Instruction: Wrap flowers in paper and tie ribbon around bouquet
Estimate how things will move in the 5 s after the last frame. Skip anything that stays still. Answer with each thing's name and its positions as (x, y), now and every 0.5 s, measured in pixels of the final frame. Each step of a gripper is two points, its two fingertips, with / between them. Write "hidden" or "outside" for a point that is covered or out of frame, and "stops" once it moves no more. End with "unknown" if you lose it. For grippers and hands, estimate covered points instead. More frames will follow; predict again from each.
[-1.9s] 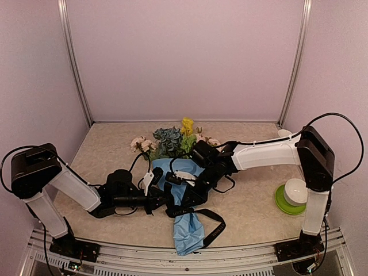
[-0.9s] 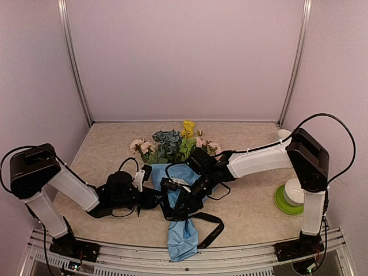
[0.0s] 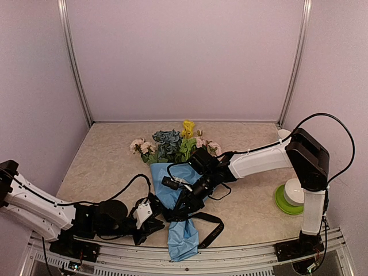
robot's left gripper: (163, 223)/(164, 226) (168, 220)/(169, 221) (171, 213)/(171, 214) (172, 210)/(173, 212) (168, 201)/(173, 212) (165, 208)/(169, 220) (167, 205)/(172, 216) (173, 207)/(176, 213) (175, 207)/(176, 208) stops
robot's right gripper: (174, 216)/(174, 213) (174, 216)/(174, 214) (173, 215)/(173, 213) (175, 213)/(175, 213) (177, 210)/(177, 210) (175, 213)/(175, 212) (174, 216)/(174, 215) (173, 214)/(173, 213) (178, 213)/(178, 210) (180, 203)/(181, 200) (176, 214)/(176, 211)

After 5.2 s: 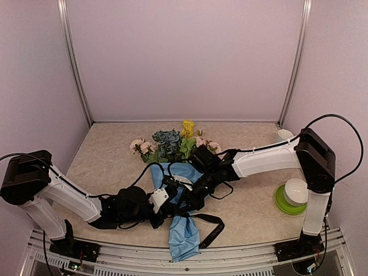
black printed ribbon: (197, 222) (195, 221) (191, 219) (188, 217) (187, 217) (187, 217) (187, 216) (186, 215) (185, 215) (181, 214) (180, 212)
robot's left gripper: (175, 206)/(176, 207) (170, 201)/(175, 208) (165, 197)/(172, 210) (148, 200)/(158, 207) (142, 206)/(152, 212) (149, 207)/(156, 212) (148, 200)/(156, 206) (156, 200)/(156, 200) (151, 200)/(151, 200) (142, 205)/(142, 205) (139, 205)/(139, 205)
robot's right gripper: (176, 213)/(176, 212) (177, 209)/(177, 209) (179, 203)/(179, 203) (184, 201)/(184, 201) (185, 200)/(185, 200) (187, 201)/(187, 201) (186, 201)/(186, 201) (185, 201)/(185, 201) (191, 194)/(191, 194) (205, 201)/(205, 201) (222, 213)/(222, 213)

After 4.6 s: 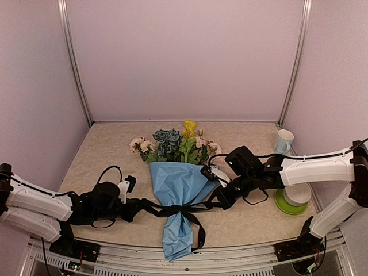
flower bouquet in blue paper: (178, 179) (178, 178) (178, 175) (180, 172) (181, 171) (180, 169) (179, 164) stops
black printed ribbon: (180, 214) (180, 212) (183, 209) (186, 204) (187, 202) (186, 199) (182, 196) (181, 197) (180, 196) stops
robot's left gripper: (142, 206)/(142, 206) (139, 206)/(139, 206) (138, 205)/(138, 205) (142, 201)/(142, 201) (143, 202)/(143, 202) (144, 196)/(144, 196) (150, 170)/(150, 170) (150, 173)/(150, 173) (150, 176)/(150, 176) (141, 187)/(141, 187) (135, 196)/(144, 196)
robot's right gripper: (207, 204)/(207, 204) (222, 214)/(222, 214) (229, 210)/(229, 210) (237, 201)/(237, 201) (238, 200)/(238, 200) (235, 194)/(235, 194) (228, 213)/(228, 213) (223, 222)/(223, 222) (223, 223)/(223, 223) (220, 195)/(220, 195) (217, 188)/(231, 184)

